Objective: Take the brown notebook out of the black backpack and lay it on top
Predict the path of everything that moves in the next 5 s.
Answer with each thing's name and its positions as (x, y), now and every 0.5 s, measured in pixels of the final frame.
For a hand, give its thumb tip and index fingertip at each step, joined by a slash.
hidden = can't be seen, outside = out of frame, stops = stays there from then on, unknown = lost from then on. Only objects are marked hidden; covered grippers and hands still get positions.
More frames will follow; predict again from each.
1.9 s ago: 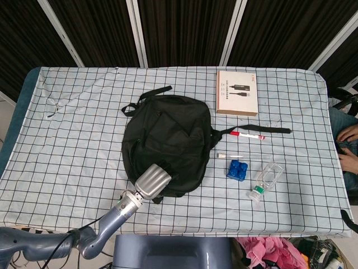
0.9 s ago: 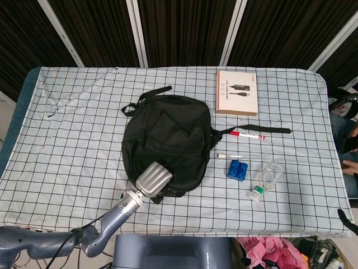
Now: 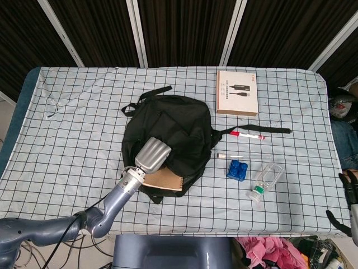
left robot hand: (166, 156)/(171, 151) (161, 133)/(164, 128) (158, 125)/(161, 120) (157, 121)/(161, 116) (160, 124)/(164, 119) stops
right robot hand: (327, 211)/(340, 174) (279, 201)/(270, 162) (235, 195)/(216, 164) (200, 193)/(174, 168) (187, 188)/(162, 167) (183, 186)/(160, 167) (179, 186)/(157, 169) (174, 185)/(151, 173) (171, 180)/(150, 169) (167, 176)/(155, 169) (165, 174)/(157, 170)

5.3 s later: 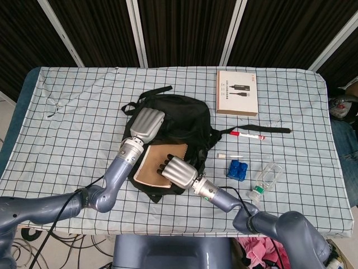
brown spiral notebook: (161, 165) (163, 164) (171, 164) (198, 150) (233, 123) (246, 108) (213, 112) (183, 132) (175, 148) (175, 156) (175, 156)
left robot hand: (161, 126)/(166, 121) (157, 124)/(161, 119) (156, 127)/(161, 121) (159, 131)/(165, 122) (161, 142)/(169, 122) (157, 157)/(166, 124) (135, 140)/(146, 103) (128, 128)/(135, 95) (122, 131)/(128, 98) (100, 143)/(105, 110) (64, 173)/(64, 140)
right robot hand: (165, 174)/(158, 171) (169, 171)/(164, 169) (184, 173)/(179, 166) (215, 162)/(214, 151) (248, 139)/(250, 129) (259, 124)/(260, 113) (225, 124)/(223, 114) (188, 140)/(181, 133) (197, 150)/(188, 134) (252, 153)/(245, 122) (312, 174)/(312, 137)

